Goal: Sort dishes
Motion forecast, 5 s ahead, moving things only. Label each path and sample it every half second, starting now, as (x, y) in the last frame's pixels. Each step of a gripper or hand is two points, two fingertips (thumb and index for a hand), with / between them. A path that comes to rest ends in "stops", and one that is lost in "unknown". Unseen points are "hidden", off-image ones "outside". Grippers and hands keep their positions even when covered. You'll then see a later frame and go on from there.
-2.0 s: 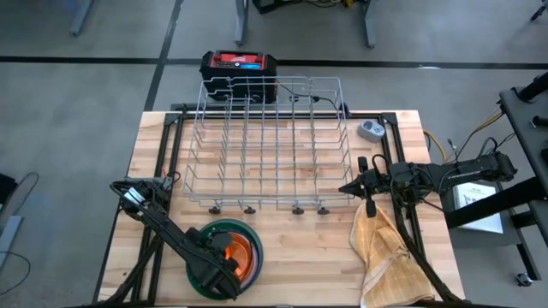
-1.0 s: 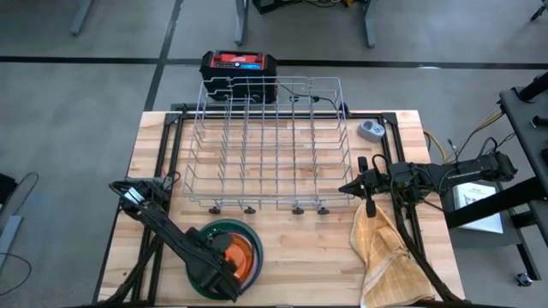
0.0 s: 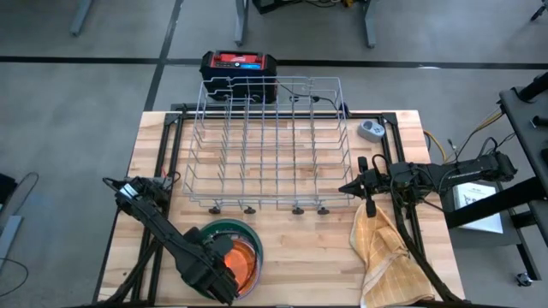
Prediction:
orange translucent plate: (232, 263) (229, 265) (227, 266) (233, 259) (256, 220) (248, 158) (228, 126) (216, 99) (240, 92) (263, 86) (271, 85)
human hand: outside outside outside outside outside outside outside outside outside (225, 293)/(229, 281) (230, 285)/(236, 271)
robot's left gripper: (211, 256)/(211, 256) (217, 248)/(217, 248) (221, 248)/(221, 248) (230, 247)/(230, 247) (246, 210)/(246, 210) (227, 133)/(227, 133) (196, 97)/(196, 97) (196, 89)/(196, 89) (235, 93)/(235, 93) (260, 64)/(260, 64) (268, 69)/(268, 69)

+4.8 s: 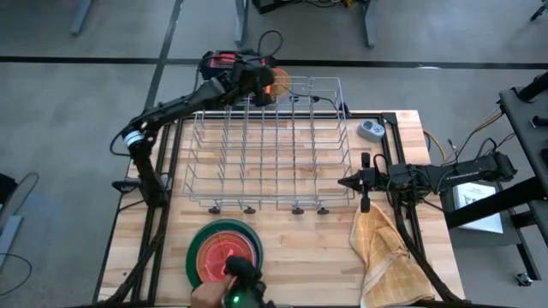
orange translucent plate: (271, 84) (271, 87) (265, 97) (263, 100) (261, 103) stops
human hand: (229, 287)/(232, 275) (233, 281)/(241, 266) (230, 284)/(239, 270) (228, 285)/(235, 270) (227, 286)/(233, 270) outside outside outside outside outside outside
robot's left gripper: (265, 69)/(265, 69) (270, 73)/(270, 73) (266, 84)/(266, 84) (264, 87)/(264, 87) (263, 87)/(264, 89) (263, 79)/(264, 84) (269, 138)/(268, 143) (261, 191)/(261, 197) (242, 226)/(242, 233) (229, 233)/(231, 238) (211, 244)/(213, 249)

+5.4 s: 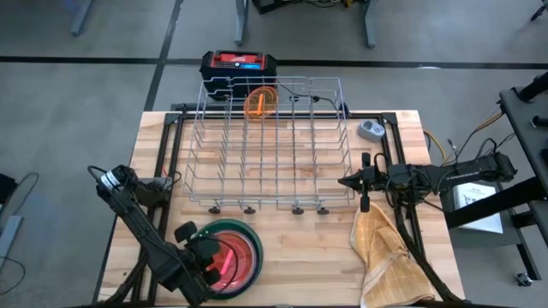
pink translucent plate: (226, 260) (226, 260) (226, 260) (226, 260) (222, 260) (217, 260) (212, 260) (220, 258) (234, 240) (248, 213) (262, 185)
robot's left gripper: (209, 247)/(212, 251) (209, 244)/(211, 248) (209, 245)/(213, 252) (209, 244)/(213, 250) (208, 246)/(210, 249) (207, 243)/(207, 244) (206, 236)/(206, 236) (214, 237)/(214, 237) (229, 226)/(229, 226) (242, 191)/(242, 191) (245, 170)/(245, 170)
robot's right gripper: (337, 181)/(337, 181) (337, 181)/(337, 181) (337, 181)/(337, 181) (337, 181)/(337, 181) (337, 181)/(337, 181) (337, 181)/(337, 181) (338, 179)/(338, 179) (340, 176)/(340, 176) (339, 179)/(339, 178) (318, 183)/(318, 176) (301, 184)/(301, 173)

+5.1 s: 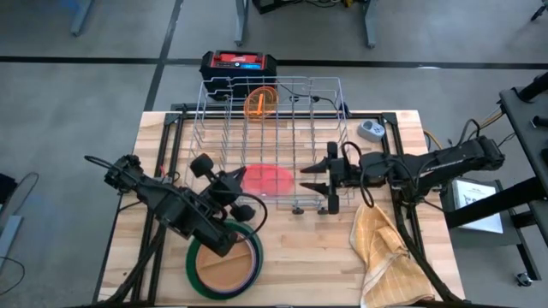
pink translucent plate: (265, 180) (266, 178) (267, 177) (267, 178) (267, 178) (267, 177) (266, 174) (266, 168) (260, 145) (255, 121) (256, 92)
robot's left gripper: (245, 168)/(245, 168) (245, 164)/(245, 164) (245, 164)/(245, 164) (245, 164)/(246, 164) (246, 164)/(246, 164) (246, 164)/(246, 164) (245, 163)/(245, 163) (246, 158)/(246, 158) (244, 138)/(244, 138) (244, 114)/(244, 114) (244, 82)/(244, 82)
robot's right gripper: (300, 184)/(301, 172) (290, 184)/(291, 172) (283, 184)/(283, 174) (284, 175)/(284, 174) (284, 176)/(284, 174) (283, 183)/(285, 169) (292, 179)/(294, 164) (295, 178)/(298, 162) (312, 171)/(315, 156) (322, 175)/(325, 162) (323, 178)/(327, 166)

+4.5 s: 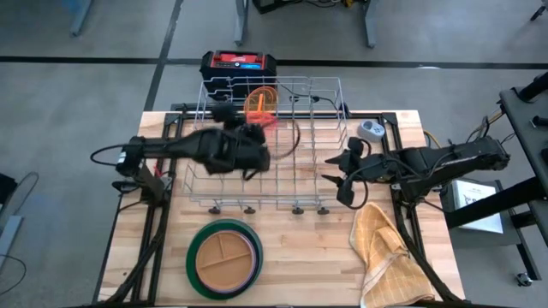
pink translucent plate: (255, 121) (256, 92) (259, 103) (262, 107) (263, 109) (263, 111) (264, 114) (264, 117) (266, 119) stops
robot's left gripper: (244, 114)/(244, 114) (244, 82)/(244, 82) (253, 90)/(253, 90) (256, 94)/(256, 94) (258, 96)/(258, 96) (258, 95)/(258, 95) (257, 99)/(257, 99) (257, 100)/(257, 100) stops

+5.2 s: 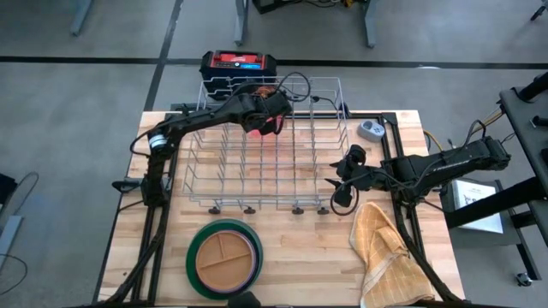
robot's left gripper: (258, 99)/(259, 102) (263, 116)/(264, 119) (268, 155)/(268, 158) (244, 211)/(245, 214) (219, 233)/(220, 236) (210, 243)/(211, 245) (212, 252)/(213, 255) (212, 262)/(212, 265) (213, 264)/(214, 267) (217, 263)/(217, 265) (222, 261)/(223, 264)
robot's right gripper: (325, 179)/(329, 166) (325, 179)/(330, 166) (326, 179)/(330, 166) (325, 180)/(329, 167) (319, 186)/(322, 175) (317, 211)/(317, 198) (298, 231)/(298, 218) (273, 248)/(272, 234) (256, 245)/(257, 232) (252, 247)/(254, 234) (250, 248)/(252, 236)

